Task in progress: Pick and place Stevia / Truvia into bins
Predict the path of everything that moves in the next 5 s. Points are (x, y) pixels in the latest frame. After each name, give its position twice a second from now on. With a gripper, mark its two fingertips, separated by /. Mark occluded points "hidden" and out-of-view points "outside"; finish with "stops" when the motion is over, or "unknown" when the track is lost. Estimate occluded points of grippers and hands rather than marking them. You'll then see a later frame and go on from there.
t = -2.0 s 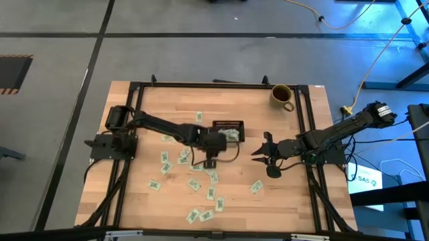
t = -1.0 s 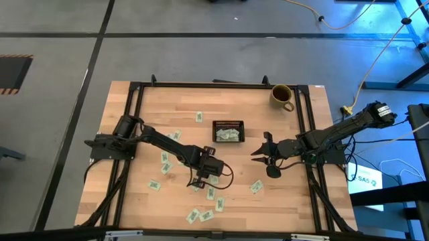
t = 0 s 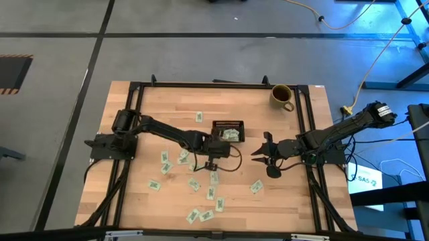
robot's left gripper: (223, 150)/(223, 150) (231, 134)/(231, 134) (230, 134)/(230, 135) (231, 134)/(231, 136) (227, 158)/(225, 161) (221, 176)/(219, 179) (217, 174)/(216, 177) (216, 176)/(216, 177) (217, 173)/(217, 173) (232, 138)/(232, 138) (230, 128)/(230, 128)

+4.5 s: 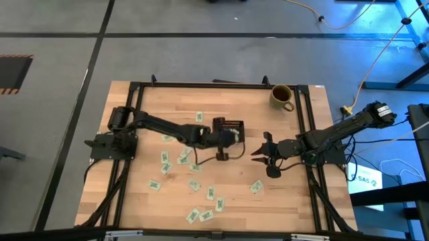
green and white sweetener packet: (256, 186) (256, 186) (256, 186) (256, 186) (256, 186) (256, 186) (249, 174) (235, 149) (229, 136) stops
robot's left gripper: (232, 137)/(232, 137) (230, 128)/(230, 128) (229, 130)/(229, 130) (228, 129)/(229, 132) (228, 129)/(229, 132) (228, 129)/(228, 132) (220, 134)/(221, 136) (206, 147)/(206, 150) (200, 160)/(200, 162) (199, 164)/(199, 165) (199, 163)/(198, 167)
robot's right gripper: (252, 160)/(252, 156) (252, 160)/(252, 156) (253, 167)/(252, 162) (258, 184)/(256, 180) (256, 188)/(255, 184) (257, 187)/(256, 184) (254, 183)/(253, 183) (235, 152)/(235, 152) (232, 135)/(232, 134) stops

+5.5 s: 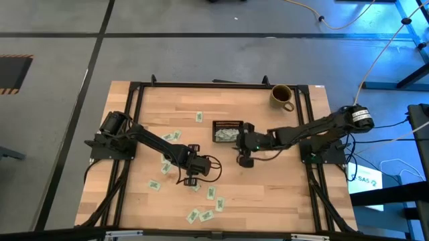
robot's left gripper: (197, 167)/(197, 169) (198, 167)/(198, 167) (225, 141)/(225, 142) (225, 130)/(225, 130) (225, 129)/(225, 131) (196, 139)/(197, 141) (188, 147)/(188, 149) (187, 150)/(187, 152) (190, 151)/(190, 151) (216, 140)/(216, 140) (228, 128)/(228, 128)
robot's right gripper: (232, 148)/(233, 142) (248, 155)/(249, 149) (253, 156)/(253, 150) stops

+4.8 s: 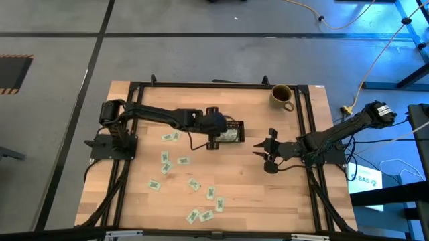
robot's left gripper: (223, 130)/(223, 130) (225, 134)/(225, 134) (225, 128)/(225, 130) (210, 116)/(211, 118) (204, 117)/(204, 120) (200, 118)/(201, 121) (199, 120)/(200, 122) (200, 123)/(200, 123) (199, 120)/(200, 123) (199, 121)/(199, 122) (201, 124)/(201, 124)

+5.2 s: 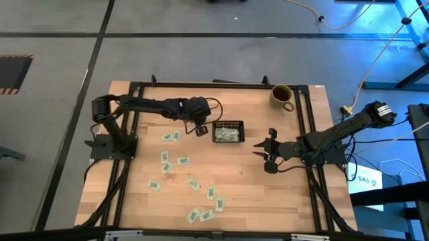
robot's left gripper: (206, 119)/(206, 119) (220, 133)/(220, 133) (223, 136)/(223, 136) (221, 136)/(221, 138) (216, 134)/(216, 135) (197, 129)/(198, 133) (179, 130)/(181, 134) (177, 132)/(179, 136) (179, 133)/(179, 133) (206, 126)/(206, 126) (228, 131)/(228, 131)

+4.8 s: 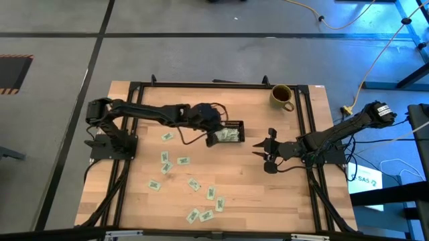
robot's left gripper: (223, 127)/(223, 127) (229, 134)/(229, 134) (228, 128)/(228, 130) (212, 128)/(213, 132) (182, 128)/(184, 131) (169, 132)/(172, 134) (170, 134)/(172, 136) (171, 137)/(171, 138) (171, 137)/(171, 137) (181, 137)/(181, 137) (217, 128)/(217, 128)

